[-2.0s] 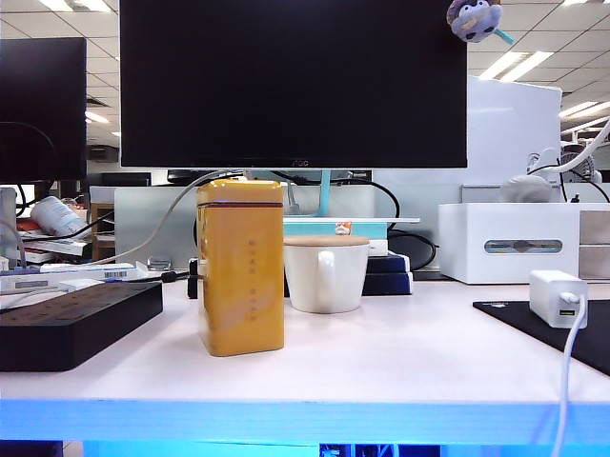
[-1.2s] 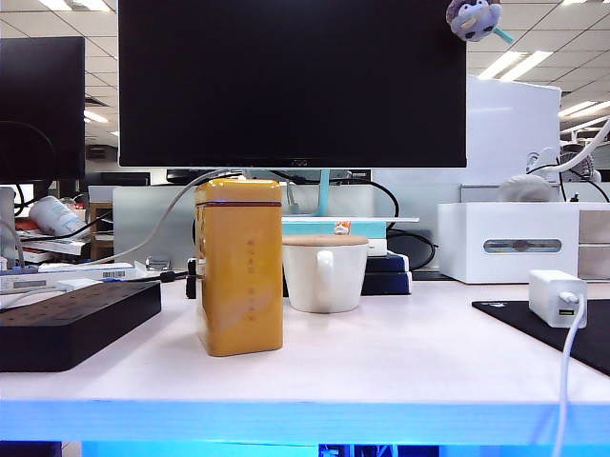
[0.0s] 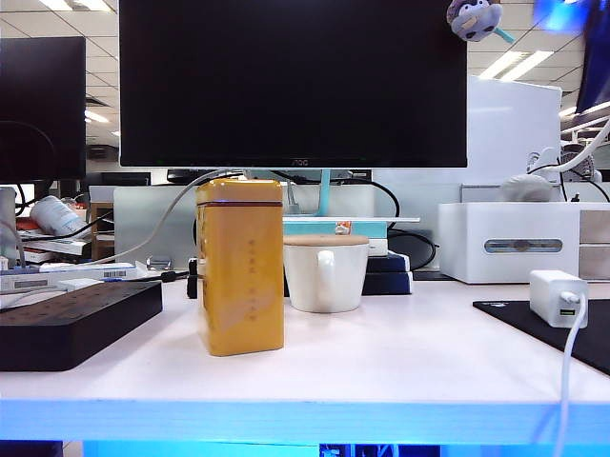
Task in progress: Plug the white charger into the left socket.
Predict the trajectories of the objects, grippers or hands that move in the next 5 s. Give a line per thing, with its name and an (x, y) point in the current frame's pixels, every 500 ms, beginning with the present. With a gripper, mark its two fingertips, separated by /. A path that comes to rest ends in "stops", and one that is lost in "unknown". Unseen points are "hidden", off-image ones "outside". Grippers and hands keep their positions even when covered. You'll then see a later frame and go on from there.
white charger: (559, 299) (559, 299) (559, 299) (564, 296) (571, 287) (462, 159) (391, 45) (331, 14) hidden hidden hidden
robot's right gripper: (578, 125)/(589, 128) (521, 250)/outside (518, 283)/(608, 298) (537, 314)/(593, 321) (543, 302)/(579, 307) (421, 163)/(443, 184) (373, 41)/(380, 66) outside/(313, 15) outside outside outside

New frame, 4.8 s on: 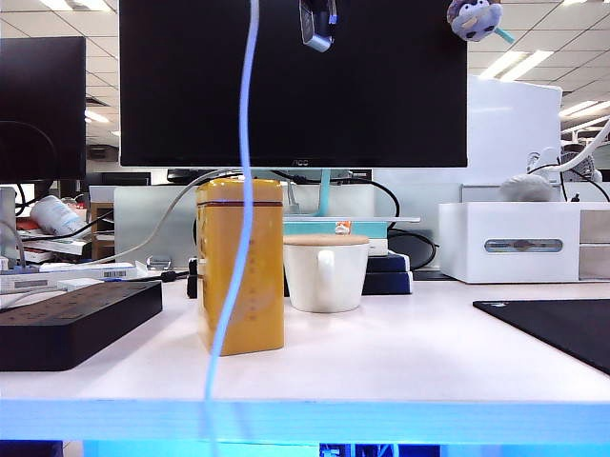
white charger: hidden hidden hidden hidden hidden hidden hidden (99, 67) (97, 98) (95, 85) (94, 61)
robot's left gripper: outside outside outside outside outside outside outside (108, 42)/(109, 29) (109, 100)/(105, 91) (109, 71)/(101, 55) (107, 53)/(96, 35)
robot's right gripper: outside outside outside outside outside outside outside outside outside (162, 7)/(183, 70) outside/(138, 53)

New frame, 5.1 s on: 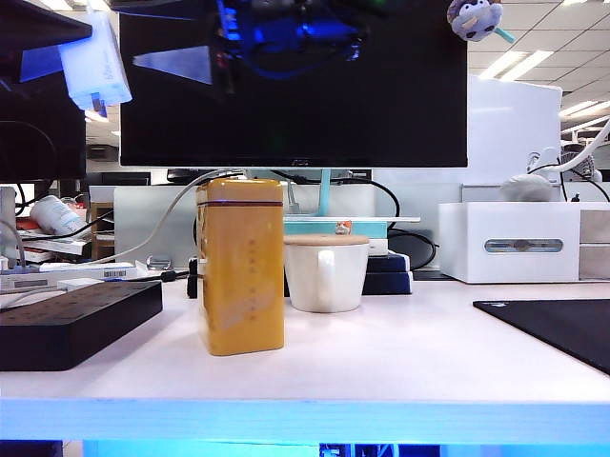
white charger: (94, 61) (95, 60) (99, 55) (99, 55) (102, 58) (107, 70) (102, 119) (79, 119) (73, 99) (80, 76) (82, 73)
robot's left gripper: (107, 54)/(96, 35) (108, 51)/(97, 32) (115, 48)/(103, 27) (115, 47)/(103, 26) (126, 77)/(98, 20) (89, 63)/(72, 16) (68, 73)/(60, 33) (65, 75)/(59, 36) (63, 57)/(43, 10) (53, 85)/(41, 43) (56, 103)/(35, 62)
robot's right gripper: outside/(133, 52) (75, 35)/(103, 79) (66, 43)/(84, 69) (66, 42)/(84, 68) (67, 49)/(86, 73) (81, 69)/(103, 86) (76, 135)/(98, 146) (38, 115)/(60, 128) (40, 101)/(61, 116) (51, 69)/(70, 86) (51, 69)/(71, 86)

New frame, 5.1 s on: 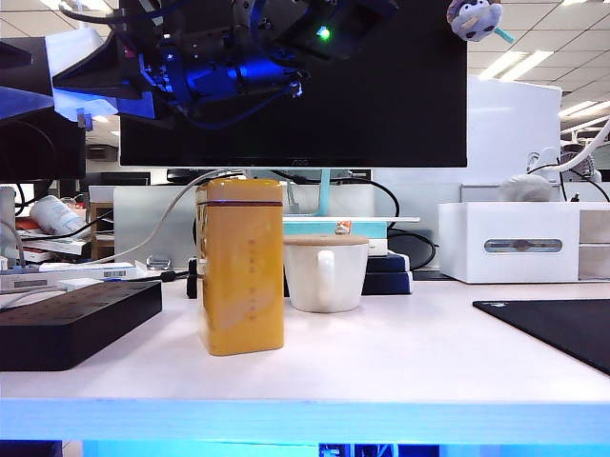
white charger: (82, 73) (72, 103) (85, 130) (124, 98) (148, 2) hidden hidden hidden hidden hidden hidden
yellow tea tin: (240, 268) (240, 268) (240, 268) (240, 268) (240, 268) (240, 268) (246, 267) (265, 265) (314, 259) (321, 264) (329, 266)
robot's left gripper: (57, 103)/(33, 61) (79, 101)/(52, 57) (61, 97)/(37, 55) (62, 98)/(38, 56) (128, 111)/(105, 64) (204, 186)/(200, 140) (217, 229)/(227, 205) (235, 218)/(248, 196) (315, 208)/(334, 195) (293, 222)/(323, 210) (303, 219)/(339, 199)
robot's right gripper: (51, 70)/(71, 86) (49, 93)/(70, 107) (67, 138)/(88, 144) (83, 107)/(102, 115) outside outside outside outside outside stops

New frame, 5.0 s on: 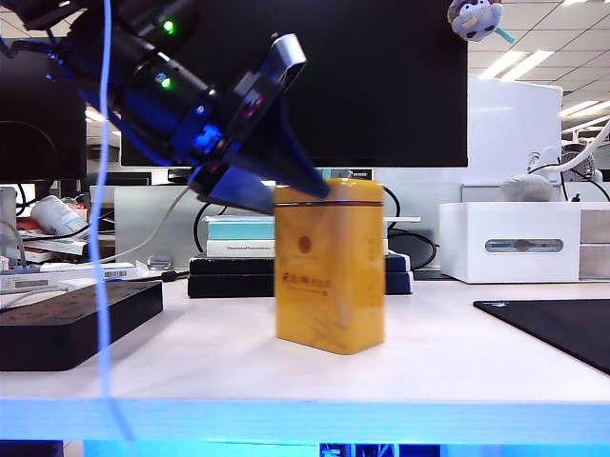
white charger: hidden hidden hidden hidden hidden (46, 82) (50, 109) (59, 160) (59, 185) (56, 199) (75, 222)
yellow tea tin: (330, 266) (372, 268) (372, 268) (372, 268) (372, 268) (372, 268) (372, 268) (372, 268) (372, 268) (373, 268) (378, 268)
robot's left gripper: (305, 218)/(341, 197) (349, 189)/(393, 171) (278, 155)/(317, 137) (162, 173)/(201, 163) (36, 147)/(83, 143) (20, 139)/(67, 133) stops
robot's right gripper: outside outside outside outside outside (18, 26)/(40, 44) (17, 116)/(41, 127) (30, 172)/(52, 178) (20, 169)/(43, 178) (15, 204)/(39, 210) (40, 234)/(62, 239)

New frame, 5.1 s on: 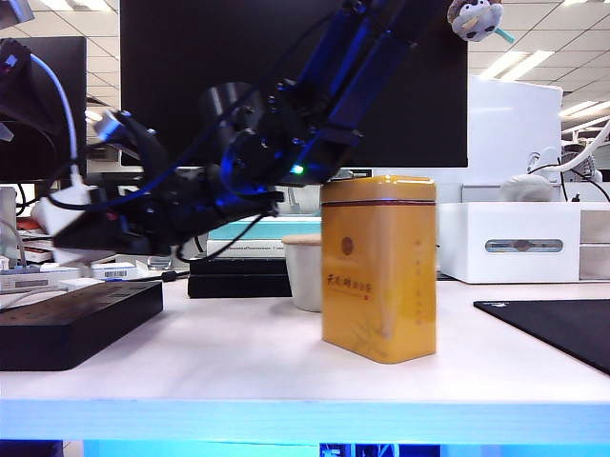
white charger: (78, 226) (88, 233) (83, 241) (84, 244) (81, 245) (71, 246) (75, 245) (81, 245) (84, 245) (87, 245) (90, 245)
yellow tea tin: (378, 268) (387, 268) (391, 268) (395, 268) (396, 268) (395, 268) (396, 268) (398, 268) stops
robot's left gripper: (16, 139)/(63, 133) (16, 139)/(63, 133) (15, 140)/(63, 134) (15, 140)/(63, 134) (15, 140)/(63, 134) (15, 141)/(63, 134) (16, 143)/(63, 135) (27, 154)/(68, 141) (46, 192)/(65, 180) (54, 218)/(84, 211) (74, 216)/(104, 212)
robot's right gripper: (46, 235)/(68, 240) (49, 249)/(70, 254) (48, 255)/(68, 260) (63, 261)/(82, 266) (67, 271)/(85, 273) (45, 273)/(64, 273) (63, 278)/(81, 279) (62, 274)/(80, 276) (62, 268)/(79, 271) stops

